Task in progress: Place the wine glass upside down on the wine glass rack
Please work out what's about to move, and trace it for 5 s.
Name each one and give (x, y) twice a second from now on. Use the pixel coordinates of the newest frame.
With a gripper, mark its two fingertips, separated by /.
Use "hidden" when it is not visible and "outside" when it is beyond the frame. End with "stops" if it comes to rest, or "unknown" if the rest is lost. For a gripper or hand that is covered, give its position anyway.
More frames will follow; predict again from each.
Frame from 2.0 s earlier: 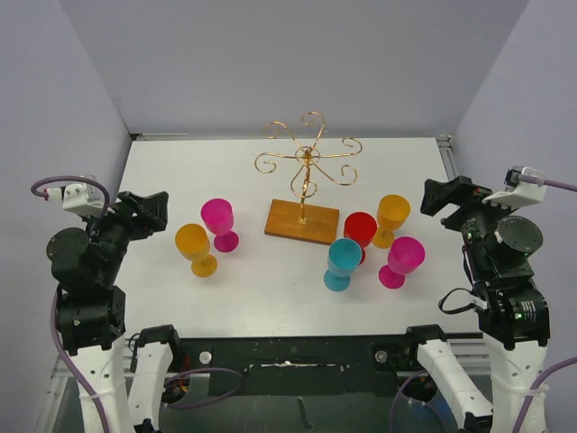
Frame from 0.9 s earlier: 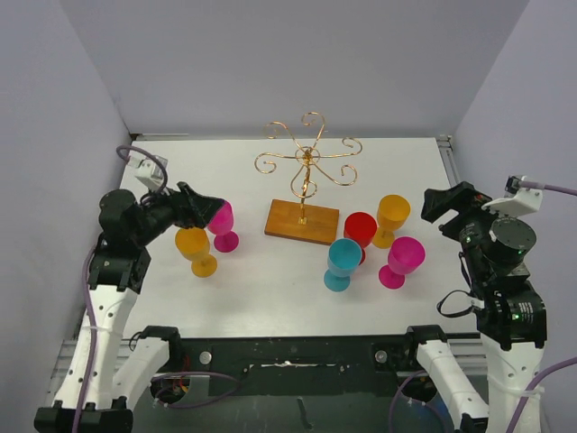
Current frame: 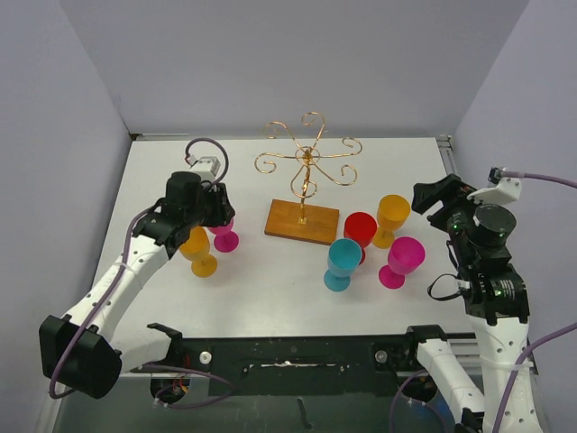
pink wine glass: (220, 224) (220, 224) (221, 223) (219, 216) (195, 175) (187, 147) (196, 143) (204, 140) (206, 140) (209, 141) (212, 142)
robot's left gripper: (223, 210)/(232, 211) (228, 212)/(231, 213) (230, 216)/(232, 216) (229, 208)/(229, 208) (200, 171)/(200, 171) (182, 154)/(182, 154) (188, 158)/(188, 158) (190, 160)/(190, 160) (194, 161)/(194, 161) (202, 168)/(202, 168) (207, 174)/(207, 174)
robot's right gripper: (419, 184)/(443, 196) (417, 176)/(442, 187) (412, 175)/(436, 185) (408, 172)/(433, 182) (388, 156)/(409, 161) (317, 156)/(337, 154) (256, 148)/(265, 147) (235, 133)/(238, 136) (229, 126)/(229, 129) stops

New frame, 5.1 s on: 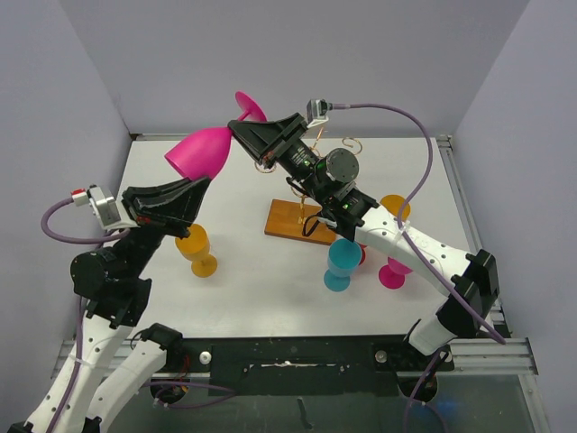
pink wine glass: (212, 142) (235, 148) (257, 169) (254, 218) (257, 215) (253, 211) (249, 210) (238, 200) (216, 170) (226, 151) (245, 145)
robot's left gripper: (208, 175)/(208, 175) (196, 181)/(208, 189) (192, 185)/(206, 192) (211, 185)/(223, 188) (225, 193)/(233, 193) (238, 196)/(240, 193) (239, 194)/(239, 194) (223, 182)/(223, 182) (208, 153)/(208, 153) (223, 131)/(223, 131) (243, 127)/(243, 127)
robot's right gripper: (231, 123)/(231, 125) (250, 126)/(251, 126) (264, 155)/(265, 153) (251, 210)/(253, 207) (255, 206)/(257, 203) (249, 208)/(250, 205) (247, 208)/(249, 205) (244, 220)/(261, 196) (272, 193)/(295, 171) (331, 149)/(361, 145) (334, 164)/(362, 159)

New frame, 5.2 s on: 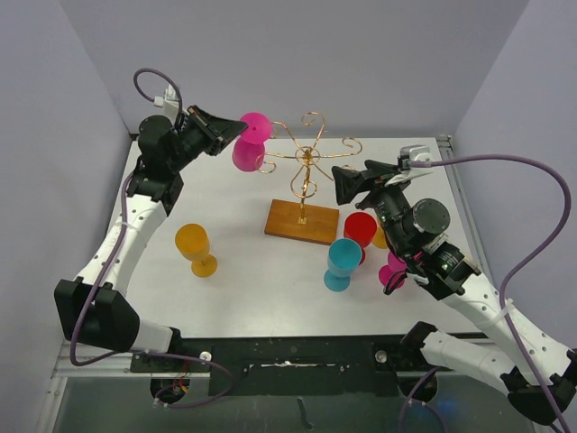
pink wine glass: (252, 143) (265, 147) (270, 147) (269, 140) (265, 137) (261, 138) (258, 143) (257, 151) (263, 155) stops
robot's left gripper: (245, 123)/(245, 123) (260, 127)/(260, 127) (272, 128)/(272, 128) (269, 120)/(269, 120) (258, 114)/(258, 114) (253, 116)/(253, 116) (252, 122)/(252, 122) (252, 130)/(252, 130) (247, 138)/(251, 133) (220, 140)/(229, 136) (198, 184)/(212, 181)
robot's right gripper: (337, 165)/(365, 160) (346, 167)/(374, 163) (345, 169)/(373, 166) (347, 169)/(374, 167) (345, 170)/(372, 168) (348, 172)/(374, 170) (348, 172)/(375, 170) (348, 172)/(374, 170) (349, 172)/(375, 172) (357, 193)/(384, 197) (351, 222)/(376, 222)

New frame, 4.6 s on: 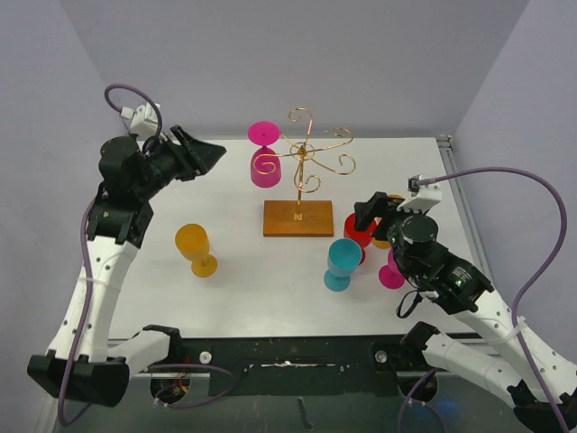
orange wine glass: (196, 249) (196, 249) (196, 249) (196, 249) (194, 249) (195, 242) (196, 238) (182, 221) (169, 205) (169, 195) (169, 186)
robot's left gripper: (212, 150)/(222, 147) (195, 197)/(209, 193) (193, 235)/(204, 231) (205, 237)/(210, 236) (205, 238)/(206, 237) (204, 235)/(204, 235) (198, 226)/(198, 226) (181, 217)/(181, 217) (165, 208)/(165, 208) (163, 204)/(163, 204) (160, 196)/(160, 196)
robot's right gripper: (359, 202)/(386, 206) (345, 224)/(369, 222) (332, 225)/(356, 221) (320, 223)/(342, 216) (307, 224)/(327, 216) (293, 226)/(312, 217) (274, 219)/(292, 212) (239, 198)/(254, 201) (213, 189)/(224, 197) (214, 188)/(225, 196) (200, 167)/(209, 175)

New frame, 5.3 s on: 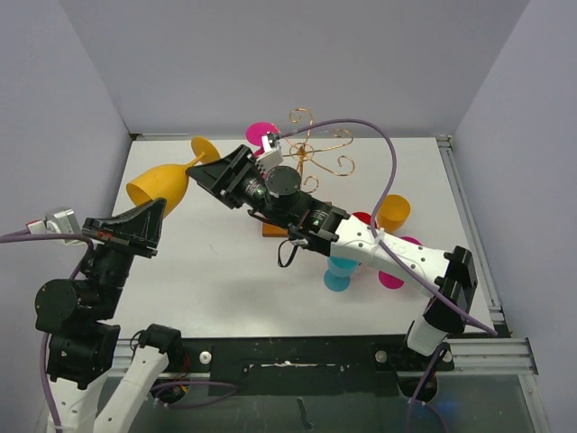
orange wine glass: (169, 180) (177, 180) (177, 178) (203, 179) (225, 189) (238, 206) (242, 214) (241, 216) (239, 214) (239, 206) (249, 210)
robot's left gripper: (163, 194)/(163, 194) (171, 197)/(171, 197) (172, 199)/(172, 199) (162, 203)/(174, 204) (155, 196)/(167, 198) (184, 189)/(192, 188) (212, 194)/(216, 190) (221, 197)/(223, 195) (228, 197)/(228, 197) (229, 189)/(229, 189) (243, 199)/(243, 199)
robot's right gripper: (189, 171)/(198, 179) (189, 161)/(194, 169) (193, 155)/(194, 157) (216, 155)/(218, 155) (229, 171)/(231, 170) (234, 194)/(236, 191) (235, 207)/(237, 203) (232, 211)/(234, 207) (232, 211)/(234, 208) (246, 223)/(260, 199) (286, 186)/(307, 172)

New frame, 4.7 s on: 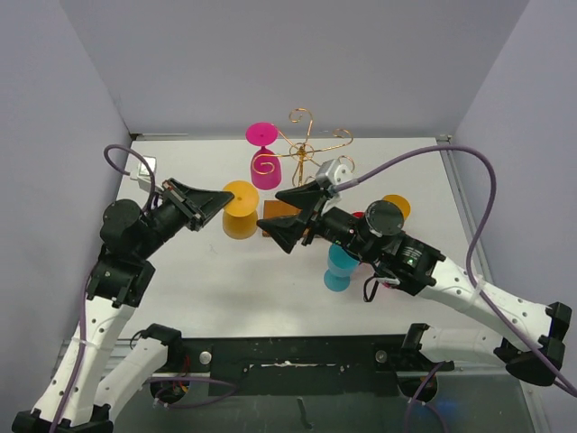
orange wine glass: (240, 210) (255, 210) (272, 204) (277, 184) (278, 172) (267, 167) (259, 169) (256, 177) (262, 183) stops
robot's left gripper: (232, 192)/(232, 192) (247, 198)/(247, 198) (265, 180)/(265, 180) (274, 156)/(274, 156) (275, 149)/(275, 149) (264, 143)/(264, 143) (255, 145)/(255, 145) (250, 150)/(250, 150) (259, 159)/(259, 159) (264, 162)/(264, 162) (264, 163)/(267, 159)
robot's right gripper: (259, 218)/(274, 196) (293, 179)/(315, 169) (320, 175)/(343, 168) (321, 177)/(345, 171) (325, 178)/(349, 173) stops

